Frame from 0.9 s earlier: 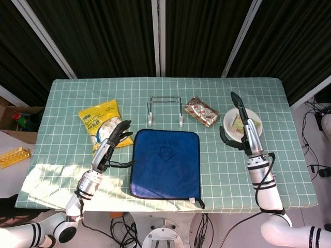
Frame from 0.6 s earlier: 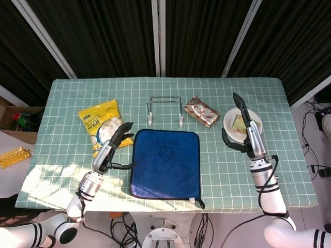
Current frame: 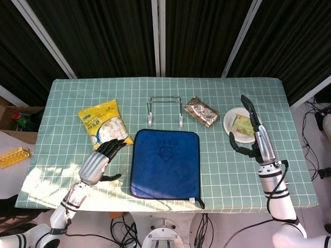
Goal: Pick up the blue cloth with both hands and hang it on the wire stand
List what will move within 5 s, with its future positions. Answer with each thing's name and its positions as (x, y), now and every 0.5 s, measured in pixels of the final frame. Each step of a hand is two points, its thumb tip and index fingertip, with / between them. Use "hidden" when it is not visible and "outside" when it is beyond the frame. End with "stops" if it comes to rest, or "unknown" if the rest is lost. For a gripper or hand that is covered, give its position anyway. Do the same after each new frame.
blue cloth with dark grey back: (165, 165) (165, 165) (165, 165) (165, 165) (165, 165) (166, 165) (167, 164) (168, 162) (169, 160) (170, 159) (170, 158)
left robot hand: (121, 175)/(126, 144) (111, 192)/(126, 168) (124, 195)/(137, 173) (132, 195)/(143, 176) (134, 195)/(143, 179) (137, 194)/(142, 185) (142, 191)/(146, 185) (148, 185)/(151, 179) (152, 177)/(155, 171) (154, 174)/(156, 168) (154, 171)/(156, 164)
right robot hand: (231, 132)/(242, 96) (235, 132)/(246, 97) (236, 133)/(247, 98) (238, 134)/(248, 99) (239, 134)/(249, 100) (240, 135)/(251, 101) (243, 160)/(249, 127) (249, 193)/(248, 163) (230, 204)/(228, 173) (205, 204)/(205, 172) (188, 198)/(192, 168)

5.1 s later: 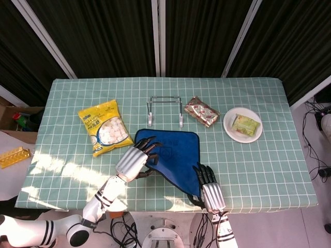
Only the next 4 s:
blue cloth with dark grey back: (171, 158) (171, 156) (171, 154) (167, 142) (164, 129) (163, 111) (160, 101) (163, 109) (164, 115)
left robot hand: (154, 170)/(155, 164) (151, 171)/(153, 164) (147, 165)/(149, 158) (134, 148)/(136, 139) (131, 127)/(134, 117) (133, 101)/(135, 92) (127, 85)/(128, 77) (123, 81)/(113, 62) (123, 78)/(107, 56)
right robot hand: (188, 195)/(193, 166) (201, 195)/(199, 176) (203, 185)/(202, 171) (203, 157)/(201, 144) (197, 125)/(194, 112) (193, 102)/(191, 90) (191, 86)/(193, 76) (187, 86)/(192, 68) (182, 87)/(193, 56)

